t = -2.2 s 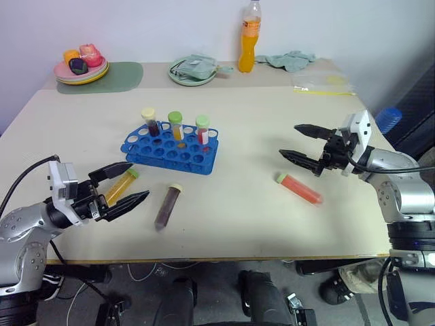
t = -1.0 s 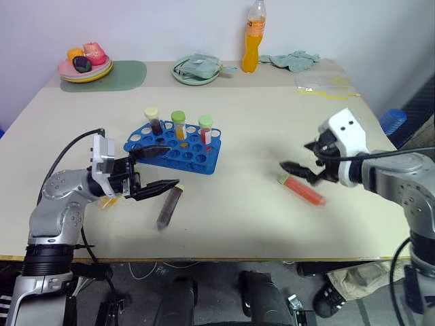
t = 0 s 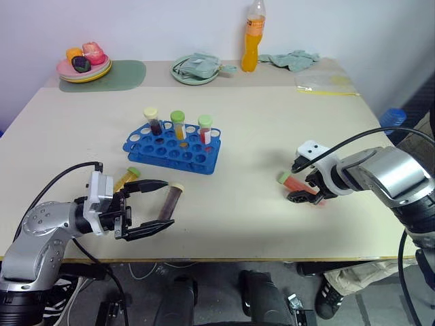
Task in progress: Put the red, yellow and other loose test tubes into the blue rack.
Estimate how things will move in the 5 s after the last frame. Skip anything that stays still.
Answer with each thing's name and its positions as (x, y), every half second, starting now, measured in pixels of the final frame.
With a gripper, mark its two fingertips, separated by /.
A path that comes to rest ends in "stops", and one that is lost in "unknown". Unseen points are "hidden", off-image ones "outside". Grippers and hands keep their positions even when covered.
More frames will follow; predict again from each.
red test tube with light green cap: (302, 189) (287, 163) (267, 132) (215, 112) (188, 134) (187, 139) (189, 141) (190, 142) (192, 146) (194, 149) (195, 152)
left gripper: (169, 183)/(175, 221) (166, 179)/(175, 215) (162, 175)/(175, 211) (142, 155)/(157, 185) (131, 152)/(150, 179) (130, 152)/(150, 178) (131, 151)/(151, 178) (131, 150)/(152, 177) (113, 156)/(134, 179) (94, 162)/(117, 180) (82, 165)/(105, 177)
right gripper: (293, 169)/(287, 197) (284, 152)/(276, 172) (272, 130)/(260, 140) (221, 112)/(205, 117) (195, 132)/(180, 137) (193, 137)/(178, 142) (194, 138)/(180, 143) (196, 140)/(181, 144) (207, 144)/(196, 160) (219, 147)/(210, 175) (227, 152)/(221, 190)

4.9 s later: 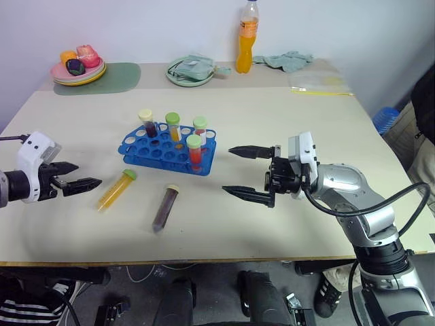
yellow test tube with green cap: (116, 190) (117, 190) (116, 189) (119, 185) (125, 170) (134, 154) (161, 136) (173, 141) (173, 148) stops
left gripper: (80, 167)/(103, 181) (93, 174)/(109, 184) (106, 185)/(115, 192) (117, 188)/(122, 193) (124, 172)/(130, 178) (134, 155)/(141, 162) (156, 137)/(167, 141) (164, 133)/(184, 143) (159, 132)/(184, 147) (166, 166)/(180, 170) (173, 196)/(180, 194)
right gripper: (228, 150)/(222, 187) (225, 156)/(219, 194) (223, 162)/(217, 201) (222, 165)/(216, 203) (224, 163)/(218, 202) (227, 161)/(220, 199) (227, 155)/(220, 192) (231, 151)/(221, 187) (232, 148)/(222, 184) (226, 149)/(216, 185) (221, 151)/(213, 187)

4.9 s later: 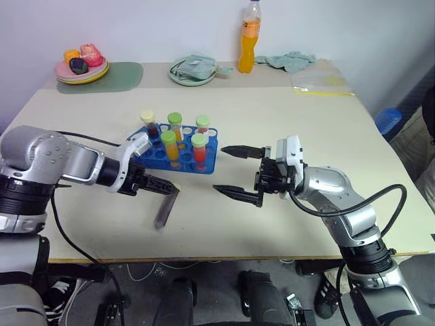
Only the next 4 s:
dark brown test tube with cream cap: (167, 206) (171, 210) (170, 212) (146, 200) (134, 167) (122, 134) (145, 134) (149, 140) (148, 146)
left gripper: (171, 192)/(177, 190) (178, 209)/(187, 208) (169, 211)/(176, 212) (145, 201)/(153, 201) (130, 167)/(142, 170) (116, 134)/(130, 138) (140, 134)/(152, 139) (144, 141)/(156, 145) (132, 137)/(160, 145)
right gripper: (220, 149)/(212, 186) (223, 153)/(214, 189) (225, 149)/(215, 185) (229, 148)/(219, 184) (228, 146)/(218, 181) (227, 144)/(218, 179) (227, 141)/(215, 175) stops

